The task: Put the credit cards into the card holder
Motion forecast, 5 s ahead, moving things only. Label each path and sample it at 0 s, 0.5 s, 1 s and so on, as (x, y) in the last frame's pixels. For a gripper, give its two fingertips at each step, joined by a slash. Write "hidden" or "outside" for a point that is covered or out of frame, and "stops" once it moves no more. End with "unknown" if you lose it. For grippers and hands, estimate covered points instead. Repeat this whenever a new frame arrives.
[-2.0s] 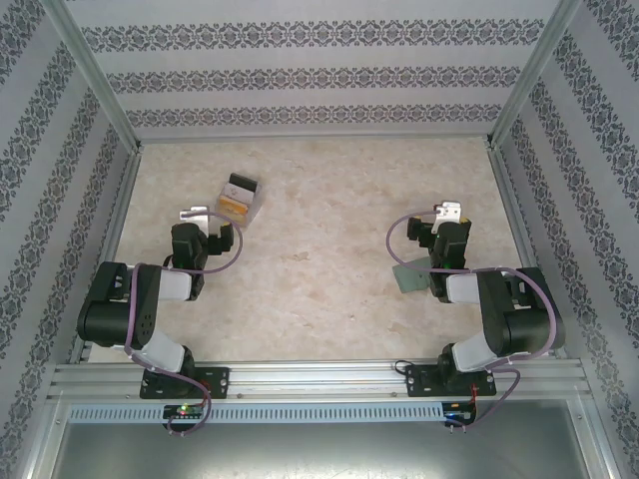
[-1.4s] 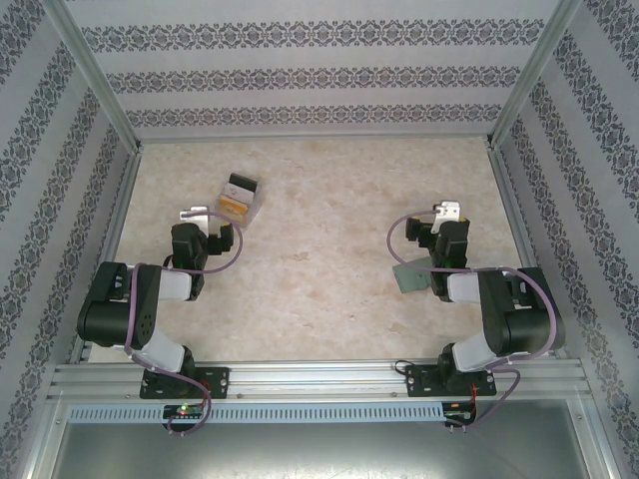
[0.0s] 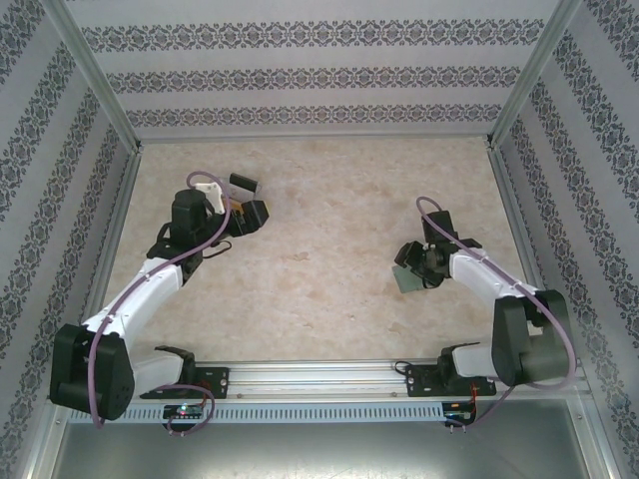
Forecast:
green card holder wallet: (414, 274) (383, 274) (340, 288) (340, 288) (340, 289) (342, 290) (346, 286) (346, 282) (342, 282) (337, 283) (333, 283)
robot's left gripper: (240, 213)/(266, 208) (236, 214)/(264, 207) (258, 229)/(282, 222) (312, 260)/(330, 257) (323, 280)/(336, 278) (328, 288)/(335, 286) (334, 287)/(334, 287) (336, 278)/(336, 278) (331, 281)/(331, 281) (324, 284)/(324, 284) (319, 283)/(320, 283)
robot's right gripper: (402, 261)/(419, 273) (353, 268)/(370, 269) (352, 258)/(362, 258) (355, 284)/(361, 285) (354, 283)/(358, 285) (354, 282)/(359, 284) (355, 280)/(362, 282) (346, 274)/(360, 277) (347, 279)/(352, 279) (366, 284)/(370, 284) (372, 287)/(382, 288)

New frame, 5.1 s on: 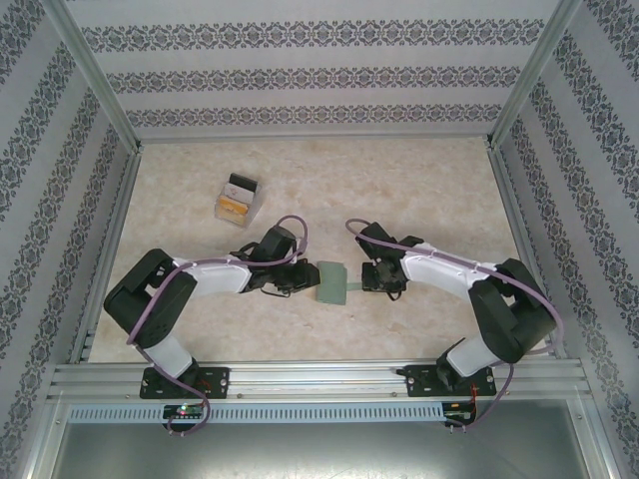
clear plastic card box: (239, 200) (239, 200) (239, 200) (244, 202) (269, 212) (298, 225) (317, 230) (328, 232) (339, 234) stops
orange credit card: (233, 207) hidden (233, 207) (237, 208) (262, 217) (291, 230) (310, 234) (322, 236) (333, 237) stops
robot's left gripper: (316, 283)/(320, 281) (263, 229)/(288, 220) (211, 189)/(235, 171) (228, 191)/(245, 172) (257, 203)/(274, 182) (290, 211)/(308, 190) (324, 208)/(343, 189) (329, 204)/(352, 188) (281, 206)/(311, 195) (263, 247)/(290, 231) (261, 246)/(288, 230)
robot's right gripper: (371, 285)/(382, 286) (356, 236)/(373, 239) (334, 233)/(355, 238) (334, 234)/(355, 238) (331, 239)/(349, 243) (314, 240)/(323, 243) (333, 240)/(342, 245) (351, 242)/(362, 248) (341, 222)/(353, 222) (336, 237)/(347, 232) (330, 238)/(342, 231)

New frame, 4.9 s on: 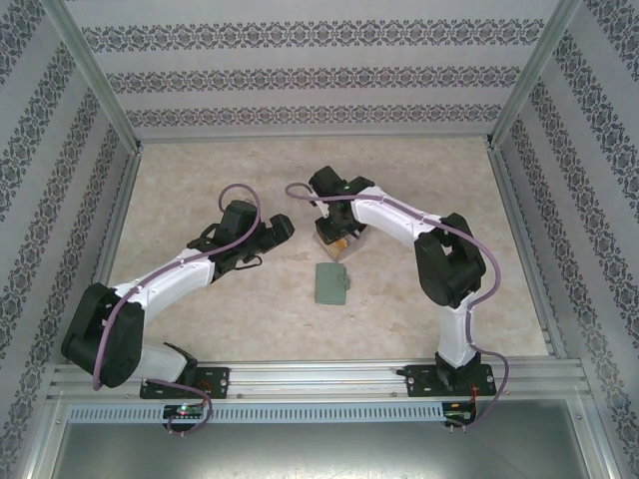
orange credit card: (335, 239) (335, 242) (336, 242) (338, 241) (340, 238) (344, 233) (344, 224) (342, 214) (339, 204) (337, 196) (337, 195)
robot's left gripper: (262, 244)/(289, 228) (258, 248)/(285, 233) (258, 248)/(285, 232) (258, 248)/(285, 233) (259, 250)/(286, 234) (262, 249)/(289, 234) (272, 248)/(299, 233) (298, 238)/(320, 222) (325, 207)/(334, 194) (332, 193)/(332, 193) (331, 189)/(331, 189)
robot's right gripper: (330, 236)/(341, 230) (332, 238)/(344, 229) (335, 232)/(343, 226) (339, 230)/(343, 227) (342, 228)/(344, 226) (344, 223)/(346, 222) (350, 217)/(350, 217) (350, 216)/(350, 216) (347, 199)/(347, 199) (346, 196)/(347, 197) (337, 191)/(340, 197)

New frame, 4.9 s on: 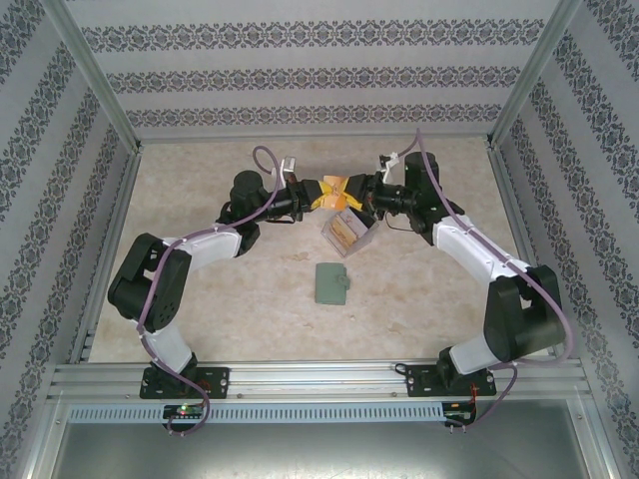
orange credit card: (335, 193) (345, 207) (340, 260) (354, 276) (366, 282) (368, 282) (368, 281) (368, 280) (368, 280) (369, 274) (365, 274)
robot's left gripper: (331, 190)/(331, 190) (322, 207)/(328, 192) (287, 257)/(311, 244) (292, 264)/(320, 257) (310, 267)/(345, 269) (312, 275)/(346, 284) (310, 277)/(343, 286) (307, 271)/(340, 281) (305, 269)/(322, 274) (300, 277)/(300, 277) (309, 274)/(310, 274)
robot's right gripper: (339, 189)/(342, 195) (345, 203)/(346, 204) (337, 267)/(338, 267) (353, 275)/(355, 275) (369, 280)/(372, 281) (371, 281)/(373, 281) (371, 280)/(373, 281) (372, 280)/(373, 281) (371, 279)/(373, 280) (370, 274)/(372, 275) (359, 263)/(361, 264)

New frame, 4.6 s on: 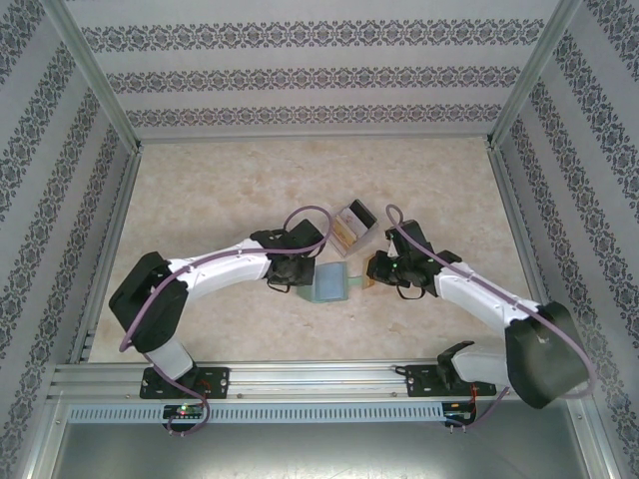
orange credit card: (369, 272) (364, 274) (359, 275) (351, 275) (346, 273) (343, 275) (339, 277) (336, 279) stops
robot's right gripper: (370, 271)/(372, 271) (356, 266)/(358, 267) (355, 273)/(357, 274) (350, 274)/(352, 274) (342, 272)/(345, 273) (333, 272)/(335, 273) (338, 277)/(340, 278) (339, 278)/(341, 279) (338, 279)/(340, 280) (332, 275)/(335, 276) (335, 280)/(337, 281)

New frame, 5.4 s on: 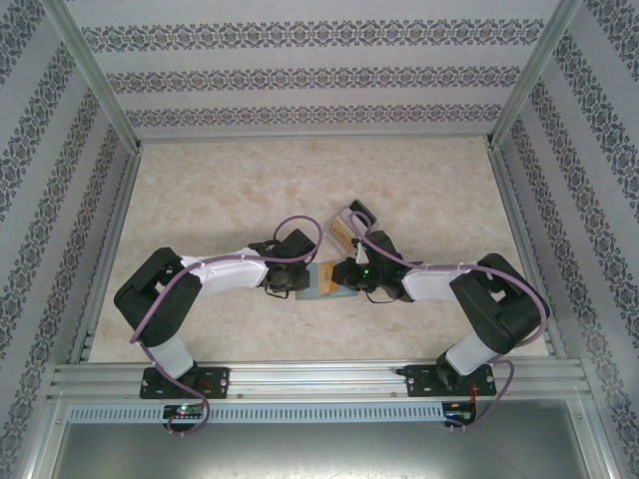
orange credit card: (329, 277) (329, 276) (323, 276) (323, 277) (324, 279) (322, 279) (321, 279) (321, 279) (318, 279) stops

